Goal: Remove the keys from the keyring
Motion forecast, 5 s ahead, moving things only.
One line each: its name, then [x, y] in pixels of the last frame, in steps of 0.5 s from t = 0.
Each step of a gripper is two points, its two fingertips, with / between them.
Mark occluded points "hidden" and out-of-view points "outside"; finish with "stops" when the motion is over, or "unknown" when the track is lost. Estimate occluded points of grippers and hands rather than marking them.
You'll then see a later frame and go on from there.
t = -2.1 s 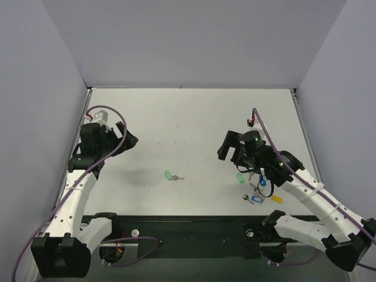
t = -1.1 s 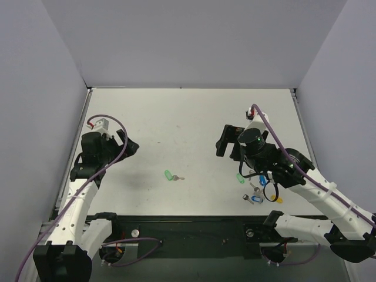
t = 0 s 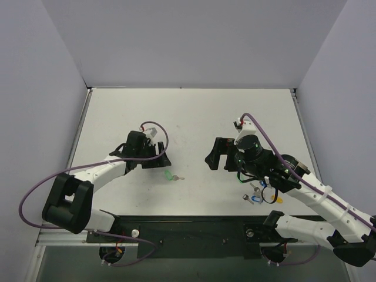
keyring with keys and green tag: [173, 176] [173, 176] [173, 176] [173, 174] [173, 167] [174, 159] [175, 148] [175, 136] [168, 133] [158, 123] [153, 117]
robot's left gripper: [158, 164]/[170, 163] [163, 171]/[173, 170] [167, 172]/[174, 172] [168, 173]/[173, 173] [171, 174]/[171, 174] [172, 162]/[172, 162] [174, 138]/[174, 138] [177, 133]/[177, 133] [166, 125]/[166, 125] [154, 112]/[154, 112] [147, 107]/[147, 107]
robot's right gripper: [206, 160]/[229, 159] [205, 162]/[227, 161] [204, 163]/[226, 161] [204, 163]/[226, 161] [204, 163]/[226, 162] [204, 163]/[225, 162] [201, 145]/[220, 146] [202, 129]/[211, 129] [198, 118]/[198, 119] [187, 103]/[177, 106] [174, 109]/[159, 113]

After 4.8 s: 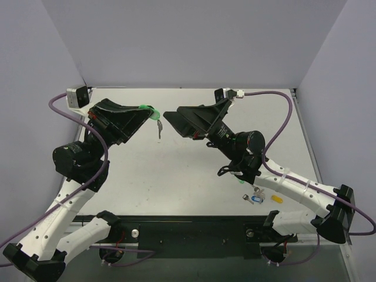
keyring with keys and green tag: [154, 119] [151, 115] [151, 114] [151, 114] [150, 114] stops
robot's left gripper: [149, 108]/[149, 108] [145, 105]/[145, 105] [146, 104]/[146, 104] [144, 105]/[144, 105] [144, 104]/[144, 104] [141, 101]/[141, 101] stops
robot's right gripper: [177, 108]/[165, 112] [166, 111]/[151, 116] [161, 109]/[146, 115] [158, 110]/[145, 116] [161, 109]/[150, 114] [158, 112]/[150, 115] [157, 115]/[152, 117] [158, 117]/[153, 118] [157, 118]/[154, 118] [158, 119]/[155, 119] [155, 121]/[153, 121]

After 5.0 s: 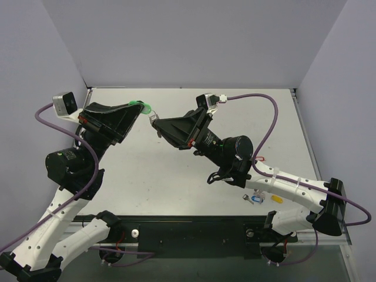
keyring with keys and green tag: [147, 114] [148, 115] [157, 143] [171, 167] [185, 190] [184, 189] [182, 186] [181, 184] stops
robot's left gripper: [140, 103]/[140, 103] [140, 104]/[140, 104] [132, 118]/[132, 128] [149, 140]/[150, 154] [160, 159]/[156, 174] [165, 165]/[158, 177] [176, 174]/[171, 184] [179, 176]/[176, 183] [182, 178]/[180, 183] [183, 179]/[182, 182] [183, 179]/[183, 179]
robot's right gripper: [155, 121]/[153, 121] [153, 122]/[152, 123] [159, 142]/[159, 142] [183, 175]/[183, 174] [187, 190]/[187, 189] [186, 189]/[186, 188] [185, 186]/[185, 185] [184, 184]/[184, 183] [184, 181]/[184, 180] [185, 180]/[185, 179] [185, 178]/[185, 177]

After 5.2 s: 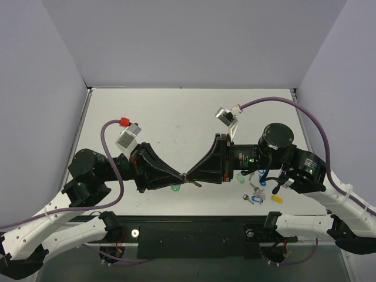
keyring with keys and green tag: [183, 182] [184, 180] [185, 178] [184, 178] [183, 177] [183, 174] [187, 175] [190, 175] [187, 172] [185, 172] [186, 175]
robot's left gripper: [184, 178]/[184, 178] [185, 177]/[185, 177] [186, 174]/[186, 174] [186, 173]/[186, 173] [186, 174]/[186, 174] [179, 165]/[175, 180] [179, 164]/[177, 179] [183, 163]/[183, 175] [183, 173]/[183, 173] [177, 175]/[177, 175] [170, 170]/[170, 184]
robot's right gripper: [187, 175]/[187, 173] [191, 170]/[192, 167] [188, 170]/[189, 168] [185, 170]/[185, 168] [184, 171]/[184, 170] [189, 172]/[190, 171] stops

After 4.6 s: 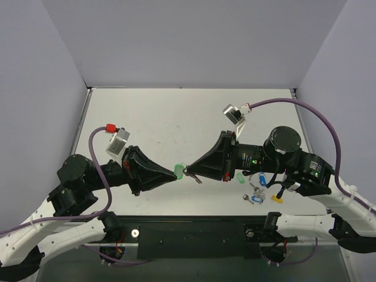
keyring with keys and green tag: [184, 172] [186, 175] [185, 182] [186, 186] [187, 186] [187, 184] [187, 184] [186, 182] [182, 178] stops
robot's left gripper: [176, 175]/[176, 175] [169, 171]/[169, 188] [158, 162]/[161, 182] [177, 163]/[179, 180] [176, 165]/[174, 183] [186, 170]/[183, 183] [183, 179]/[183, 179] [182, 175]/[182, 175] [178, 162]/[176, 179] [175, 163]/[175, 176] [180, 168]/[179, 172]
robot's right gripper: [187, 169]/[188, 168] [190, 170]/[190, 169] [187, 178]/[187, 177] [188, 181]/[188, 180] [186, 182]/[186, 181] [185, 182]/[185, 180] [184, 181]/[184, 179] [183, 179]/[184, 177] stops

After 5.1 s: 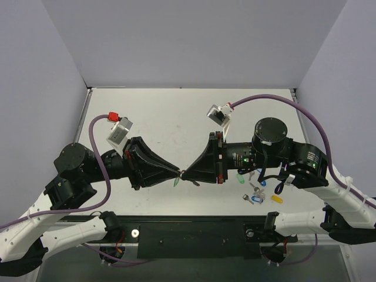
keyring with keys and green tag: [182, 179] [185, 179] [185, 178] [185, 178] [185, 178] [185, 177] [184, 175] [186, 175] [189, 173] stops
robot's left gripper: [180, 169]/[179, 171] [180, 170]/[180, 170] [180, 169]/[180, 169] [179, 168]/[179, 168] [180, 168]/[180, 168] [179, 166]/[179, 166] [179, 164]/[179, 164] [181, 159]/[181, 169] [167, 155]/[167, 164] [177, 155]/[175, 160] [178, 157]/[176, 162]
robot's right gripper: [182, 176]/[182, 175] [182, 176]/[183, 174] [182, 175]/[183, 173] [181, 172]/[182, 170] [179, 168]/[180, 166] [180, 167]/[182, 165] [180, 167]/[181, 165] [181, 168]/[182, 166] [189, 168]/[190, 167] [188, 166]/[188, 164] [188, 166]/[188, 164]

